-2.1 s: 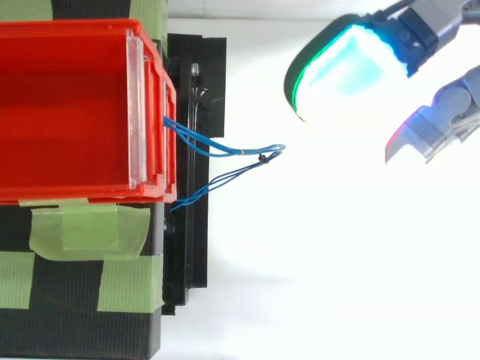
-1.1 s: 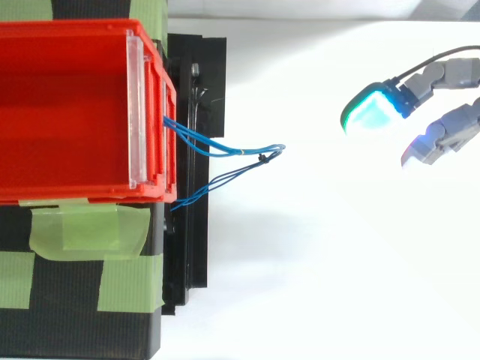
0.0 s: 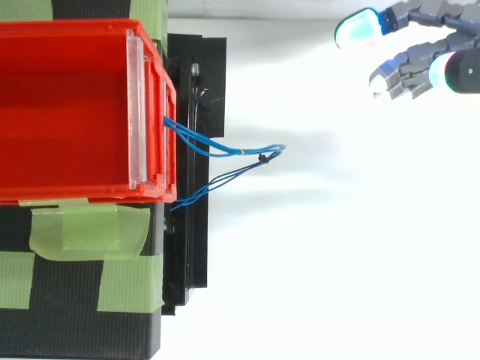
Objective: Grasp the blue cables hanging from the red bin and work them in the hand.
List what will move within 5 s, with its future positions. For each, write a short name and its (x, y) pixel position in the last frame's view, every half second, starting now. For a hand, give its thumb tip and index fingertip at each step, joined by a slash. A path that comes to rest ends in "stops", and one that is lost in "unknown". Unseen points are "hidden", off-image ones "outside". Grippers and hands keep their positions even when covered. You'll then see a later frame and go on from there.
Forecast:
blue cable bundle: (236, 155) (236, 155) (236, 155) (236, 156) (234, 162) (233, 167) (237, 167) (241, 167) (246, 168) (252, 170) (262, 170)
robot hand: (434, 75)/(343, 45) (418, 66)/(335, 38) (390, 90)/(300, 51) (379, 140)/(263, 87) (347, 171)/(239, 125) (338, 176)/(233, 129) (332, 184)/(228, 133) (325, 191)/(222, 137) (320, 200)/(217, 144) (323, 215)/(213, 160) (332, 229)/(216, 177)

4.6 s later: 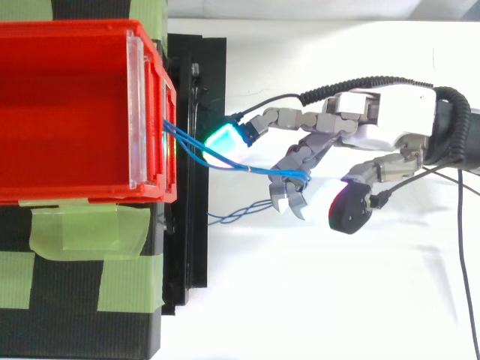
blue cable bundle: (253, 171) (264, 169) (265, 163) (268, 151) (269, 128) (270, 137) (274, 136) (281, 115) (281, 103) (281, 93) (280, 85)
robot hand: (323, 218)/(212, 164) (334, 232)/(217, 181) (341, 244)/(273, 228) (329, 214)/(285, 212) (310, 137)/(281, 148) (317, 155)/(282, 160) (325, 140)/(290, 148) (337, 115)/(303, 130) (335, 96)/(304, 114) (331, 79)/(302, 99) (322, 67)/(300, 90)

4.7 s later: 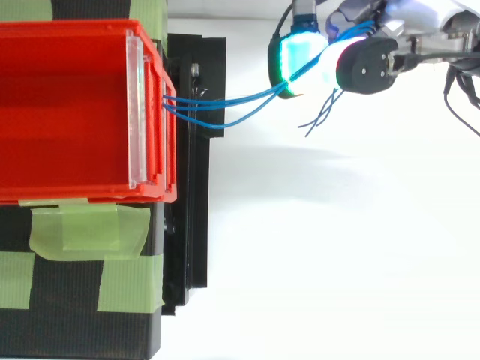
blue cable bundle: (281, 88) (280, 83) (281, 93) (283, 109) (282, 109) (281, 109) (281, 117) (282, 125) (279, 160) (275, 191) (269, 211)
robot hand: (329, 72)/(301, 93) (318, 65)/(299, 87) (315, 78)/(298, 98) (315, 99)/(300, 115) (311, 98)/(297, 113) (309, 98)/(294, 110) (310, 107)/(295, 116) (312, 117)/(295, 122) (310, 159)/(292, 157) (304, 196)/(287, 189) (297, 220)/(281, 210)

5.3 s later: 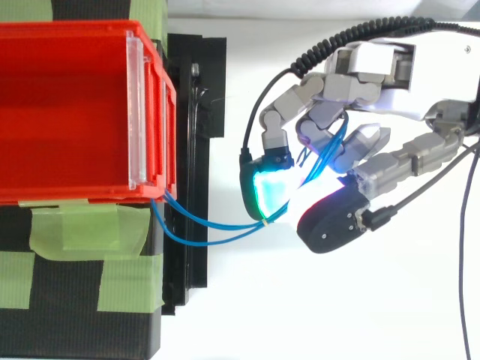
blue cable bundle: (265, 217) (260, 230) (257, 240) (255, 250) (250, 258) (245, 265) (242, 269) (241, 271) (246, 273) (246, 272) (242, 270)
robot hand: (293, 227)/(277, 214) (289, 243)/(275, 228) (287, 256)/(273, 238) (284, 268)/(270, 247) (280, 277)/(264, 256) (276, 286)/(259, 264) (280, 290)/(255, 268) (294, 296)/(254, 272) (307, 305)/(259, 276) (296, 297)/(257, 274) (274, 281)/(247, 268)

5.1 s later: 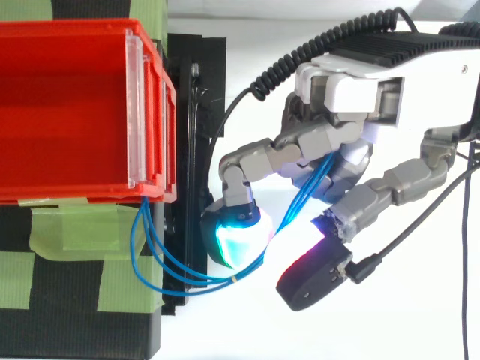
blue cable bundle: (241, 270) (236, 269) (231, 268) (229, 266) (230, 267) (231, 265) (235, 269) (242, 278) (248, 287) stops
robot hand: (269, 278)/(245, 267) (263, 275)/(238, 266) (258, 273)/(233, 266) (256, 268)/(231, 263) (259, 270)/(231, 264) (263, 270)/(229, 264) (267, 275)/(231, 270) (272, 284)/(236, 281) (276, 293)/(241, 291) stops

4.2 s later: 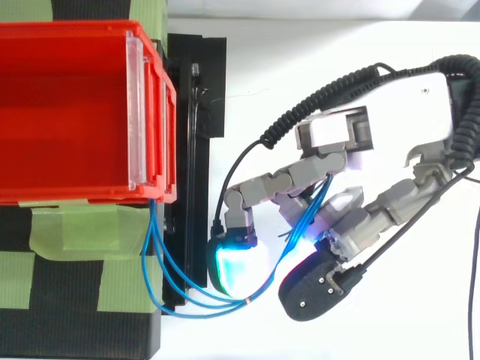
robot hand: (277, 297)/(243, 295) (277, 296)/(242, 295) (276, 296)/(242, 294) (280, 298)/(241, 293) (288, 303)/(245, 295) (291, 306)/(250, 299) (286, 306)/(247, 299) (280, 306)/(244, 300) (276, 303)/(241, 298) (280, 296)/(237, 297) (317, 326)/(238, 296)

